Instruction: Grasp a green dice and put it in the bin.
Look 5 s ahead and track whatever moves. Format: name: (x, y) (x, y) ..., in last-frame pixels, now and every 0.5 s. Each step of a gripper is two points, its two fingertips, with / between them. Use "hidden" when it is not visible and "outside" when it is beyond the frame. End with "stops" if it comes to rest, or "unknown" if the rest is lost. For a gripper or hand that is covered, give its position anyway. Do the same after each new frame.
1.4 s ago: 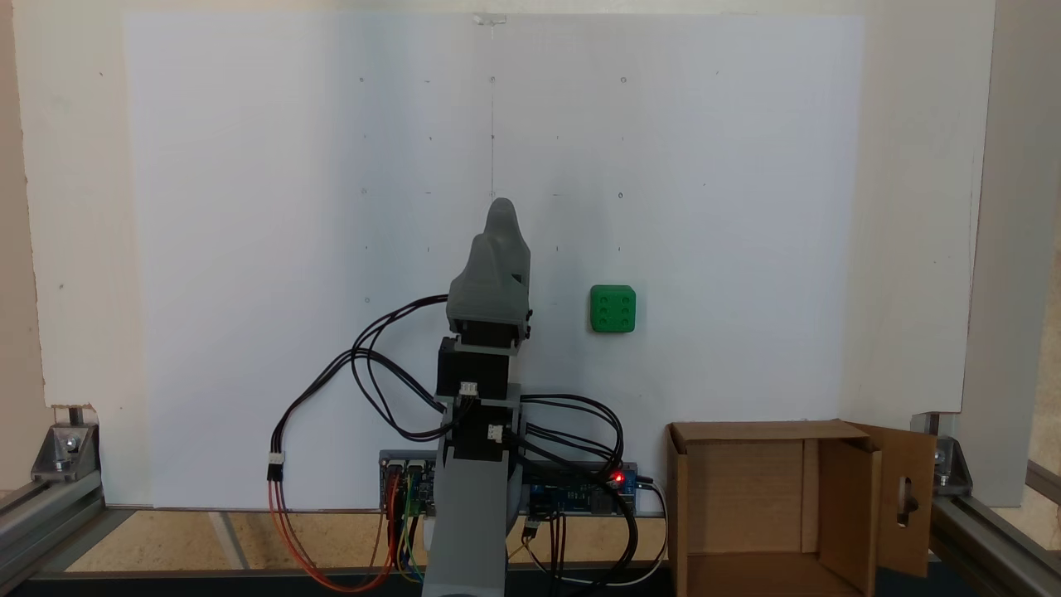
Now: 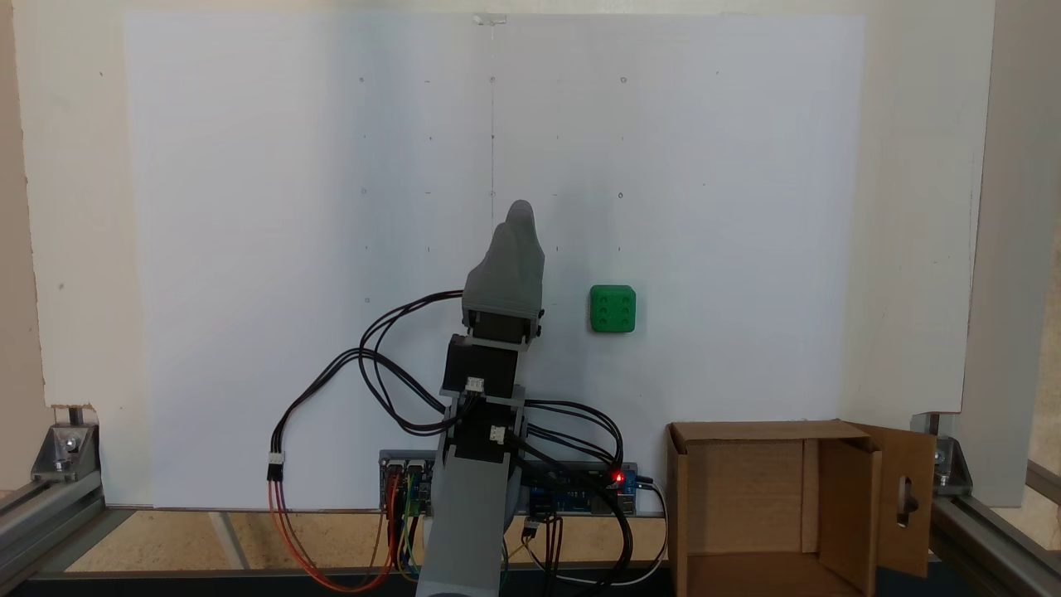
grey robot gripper: (509, 224)/(521, 202) (509, 224)/(521, 202) (509, 224)/(521, 202) (510, 218)/(521, 201) (524, 194)/(533, 197) (583, 193)/(585, 197) (608, 296)/(606, 302) (587, 318)/(587, 332) (586, 311)/(590, 340) (611, 296)/(606, 343) (622, 284)/(610, 342)

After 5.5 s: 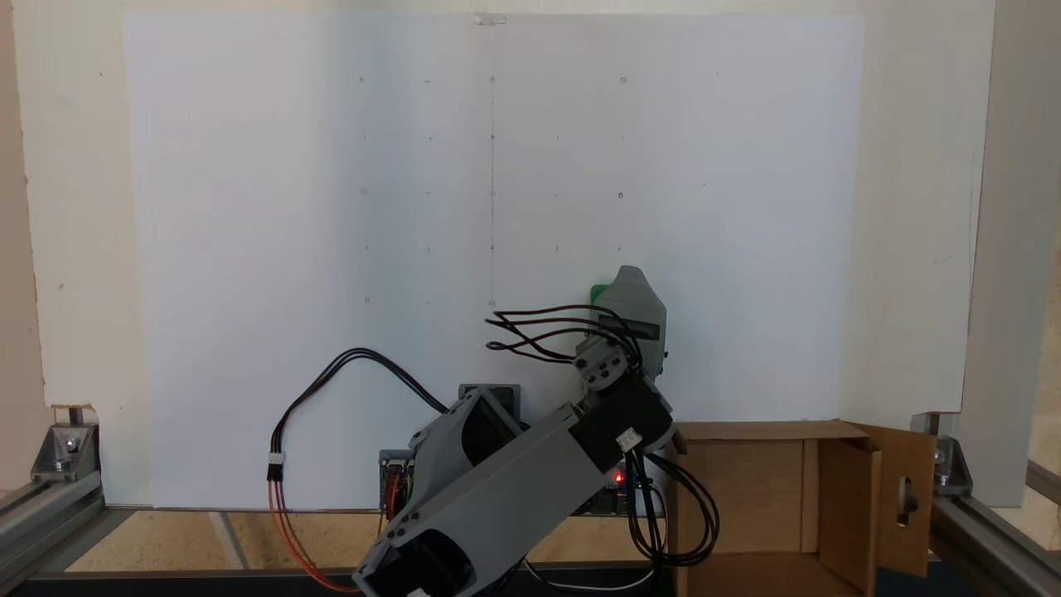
green dice: (613, 308) (613, 308) hidden (613, 308) (613, 308) hidden hidden hidden (758, 473) (764, 506) (759, 505)
grey robot gripper: (630, 267)/(617, 333) (625, 265)/(615, 332) (621, 264)/(613, 331) (628, 259)/(617, 328) (620, 260)/(613, 327) (620, 257)/(612, 325) (627, 278)/(617, 325) (680, 284)/(661, 325) (759, 458)/(758, 496) (768, 488)/(761, 527) (757, 344)/(752, 368)

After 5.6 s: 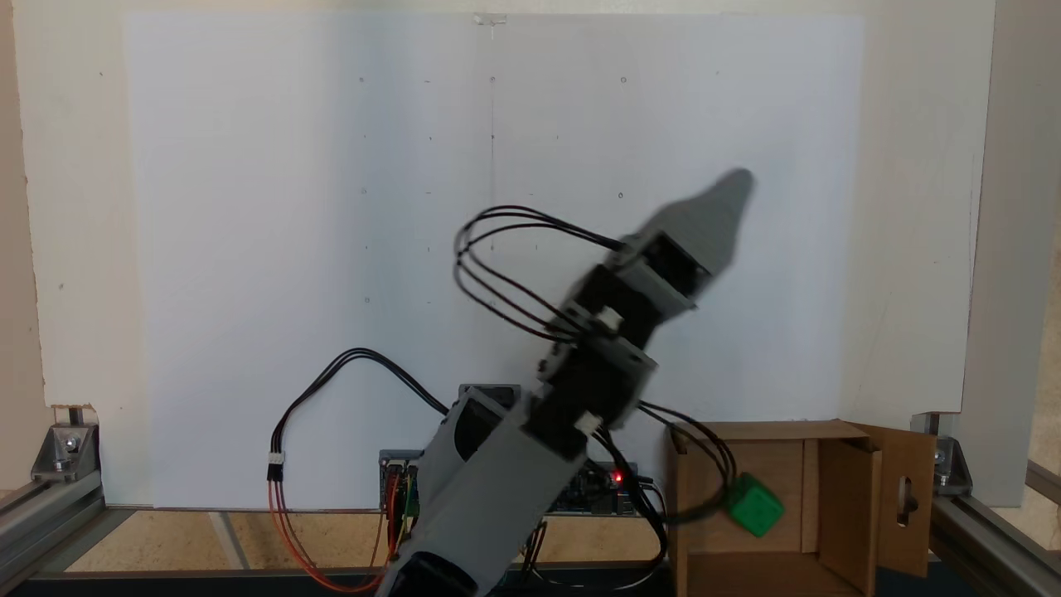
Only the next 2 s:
grey robot gripper: (744, 171)/(741, 176) (526, 141)/(526, 146) (517, 167)/(517, 171) (511, 210)/(511, 202) (504, 232)/(504, 201)

